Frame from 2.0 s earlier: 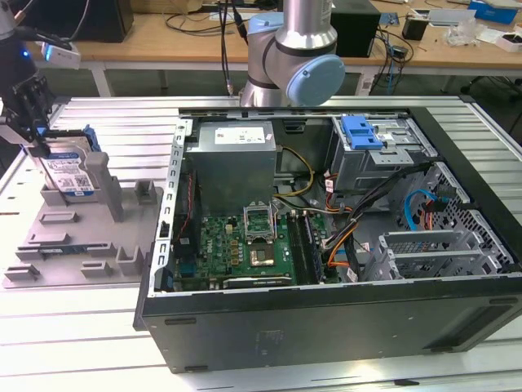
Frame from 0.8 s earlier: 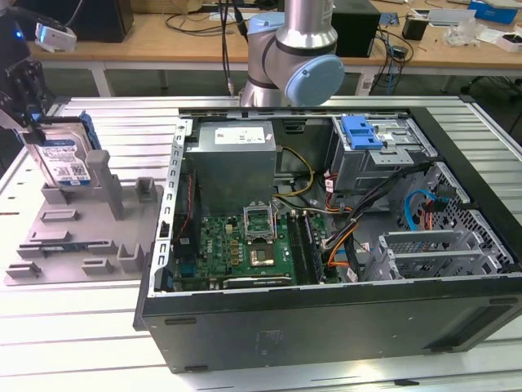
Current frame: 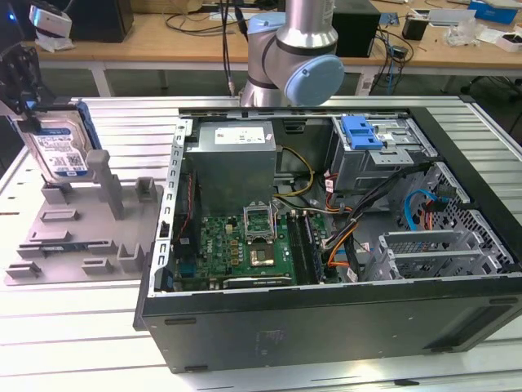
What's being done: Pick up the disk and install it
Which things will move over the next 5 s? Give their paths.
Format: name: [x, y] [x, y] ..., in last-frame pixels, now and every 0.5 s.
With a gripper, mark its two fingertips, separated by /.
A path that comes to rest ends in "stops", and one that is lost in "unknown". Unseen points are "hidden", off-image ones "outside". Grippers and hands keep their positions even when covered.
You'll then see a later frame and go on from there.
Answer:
hard disk in blue caddy: [59, 145] [55, 136] [53, 128] [50, 119] [47, 109] [41, 88] [35, 60] [32, 48] [32, 47] [39, 50] [47, 52]
gripper: [42, 125]/[36, 135] [39, 117]/[32, 127] [35, 109]/[28, 119] [30, 97]/[22, 106] [26, 88]/[18, 97] [18, 66]/[9, 75] [3, 27]/outside outside outside [8, 19]/outside [19, 22]/[9, 31]

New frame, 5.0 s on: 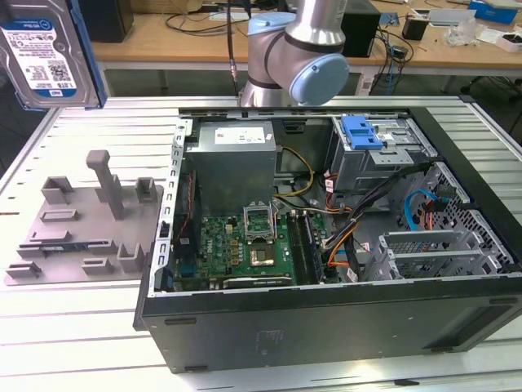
hard disk in blue caddy: [47, 52] [59, 56] [69, 59] [80, 63] [91, 66] [101, 70] [112, 73] [131, 80] [150, 87] [170, 93] [193, 100]
gripper: [19, 22]/[9, 31] [30, 26]/[21, 34] [43, 30]/[34, 39] [53, 33]/[44, 42] [66, 37]/[57, 47] [77, 41]/[70, 51] [91, 45]/[84, 56] [106, 51]/[100, 61] [125, 57]/[120, 69] [147, 64]/[143, 77] [165, 70]/[162, 83]

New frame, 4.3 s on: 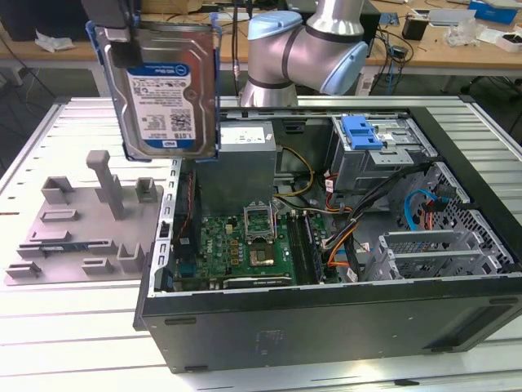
hard disk in blue caddy: [162, 91] [184, 97] [206, 104] [228, 110] [252, 115] [276, 119] [299, 123] [322, 126] [344, 129] [349, 130] [349, 130]
gripper: [137, 61]/[132, 73] [159, 68]/[156, 81] [180, 75]/[177, 88] [207, 83]/[206, 98] [231, 86]/[232, 101] [252, 89]/[255, 104] [277, 92]/[282, 107] [299, 95]/[305, 110] [322, 99]/[331, 115] stops

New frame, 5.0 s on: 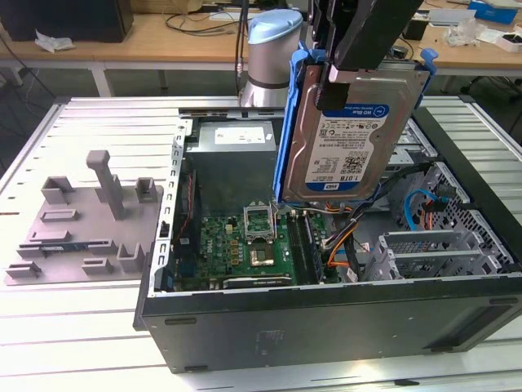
hard disk in blue caddy: [349, 130] [352, 131] [355, 133] [357, 134] [363, 137] [368, 141] [380, 144] [410, 149] [422, 152] [439, 156] [455, 158]
gripper: [323, 99]/[331, 115] [323, 99]/[332, 115] [326, 100]/[335, 116] [329, 104]/[338, 122] [331, 110]/[340, 129] [336, 110]/[345, 130] [355, 112]/[366, 132] [380, 115]/[392, 135] [400, 121]/[413, 141] [416, 124]/[430, 144] [430, 125]/[445, 146]

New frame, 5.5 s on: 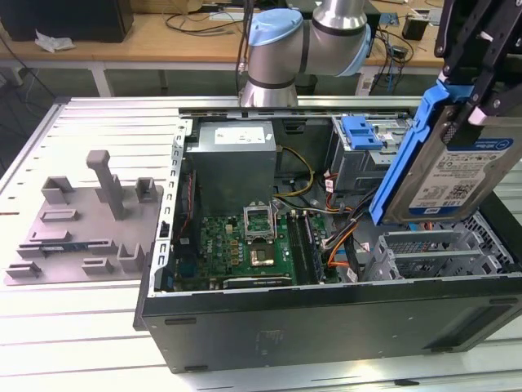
hard disk in blue caddy: [463, 160] [470, 162] [474, 164] [476, 166] [477, 168] [478, 171] [479, 173] [479, 174] [480, 176] stops
gripper: [438, 128]/[453, 148] [445, 130]/[459, 150] [454, 132]/[468, 152] [457, 135]/[472, 155] [457, 139]/[471, 159] [456, 141]/[470, 161] [454, 142]/[469, 162] [456, 143]/[470, 163] [457, 145]/[472, 165] stops

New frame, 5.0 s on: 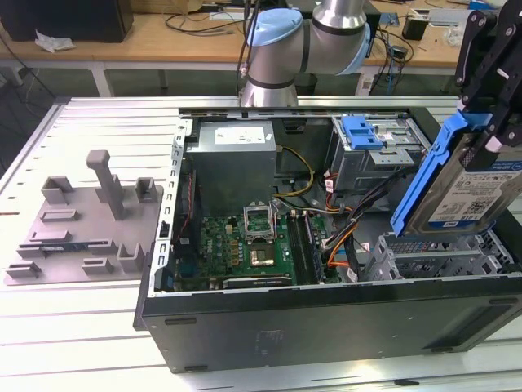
hard disk in blue caddy: [480, 179] [479, 180] [478, 181] [477, 183] [476, 184] [476, 185] [475, 186] [475, 187] stops
gripper: [456, 148]/[470, 168] [455, 150]/[469, 169] [454, 151]/[468, 171] [453, 153]/[467, 173] [452, 155]/[466, 175] [452, 156]/[465, 176] [451, 157]/[464, 177] [450, 158]/[464, 178] [450, 160]/[464, 180] stops

